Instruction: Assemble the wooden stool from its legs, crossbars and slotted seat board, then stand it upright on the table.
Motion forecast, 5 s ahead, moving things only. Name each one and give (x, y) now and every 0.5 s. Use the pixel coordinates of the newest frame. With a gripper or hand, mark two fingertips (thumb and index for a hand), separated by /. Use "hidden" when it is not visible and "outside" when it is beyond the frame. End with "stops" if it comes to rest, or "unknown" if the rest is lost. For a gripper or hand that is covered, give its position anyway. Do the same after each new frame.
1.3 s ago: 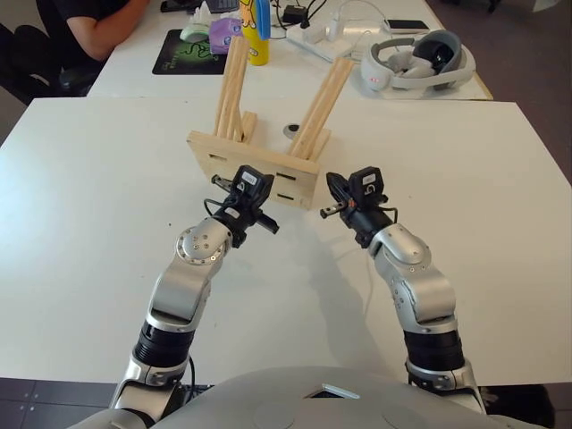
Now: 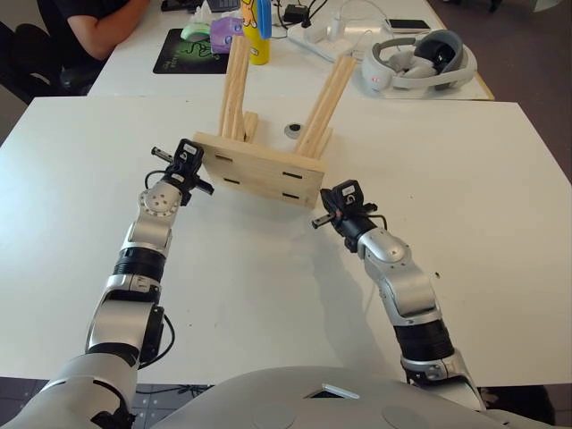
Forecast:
wooden stool: (270, 142) (279, 152) (289, 166) (287, 174) (289, 182) (290, 180) (290, 167) (292, 145) (294, 132) (293, 146) (294, 153)
left gripper: (196, 150)/(201, 153) (205, 179)/(210, 182) (215, 212)/(221, 214) (212, 223)/(218, 225) (216, 235)/(222, 238) (215, 228)/(220, 232) (207, 203)/(213, 207) (201, 163)/(207, 167) (196, 109)/(202, 113) (180, 95)/(186, 99) (152, 127)/(158, 128)
right gripper: (321, 191)/(326, 189) (336, 200)/(341, 198) (354, 213)/(359, 210) (350, 228)/(355, 225) (352, 237)/(357, 234) (357, 230)/(362, 226) (362, 210)/(368, 206) (374, 173)/(380, 168) (390, 124)/(396, 120) (401, 119)/(407, 116) (415, 147)/(420, 146)

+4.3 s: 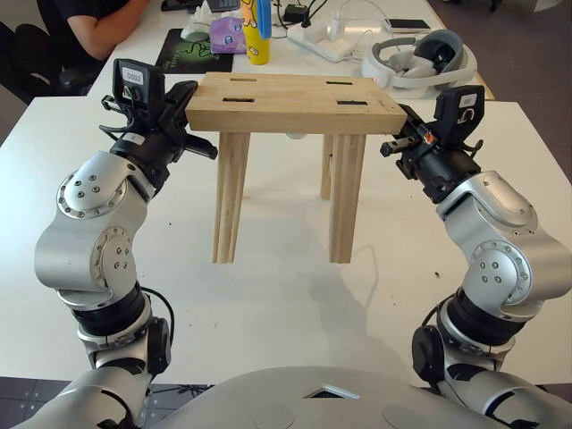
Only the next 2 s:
wooden stool: (292, 144) (293, 150) (294, 156) stops
left gripper: (191, 82)/(198, 87) (163, 115)/(169, 116) (131, 105)/(137, 105) (124, 50)/(130, 50) (124, 33)/(130, 33)
right gripper: (395, 108)/(401, 105) (409, 136)/(415, 134) (424, 134)/(429, 133) (419, 64)/(424, 63) (400, 82)/(406, 80)
person's hand: outside outside outside (185, 6)/(194, 6) (198, 18)/(208, 24)

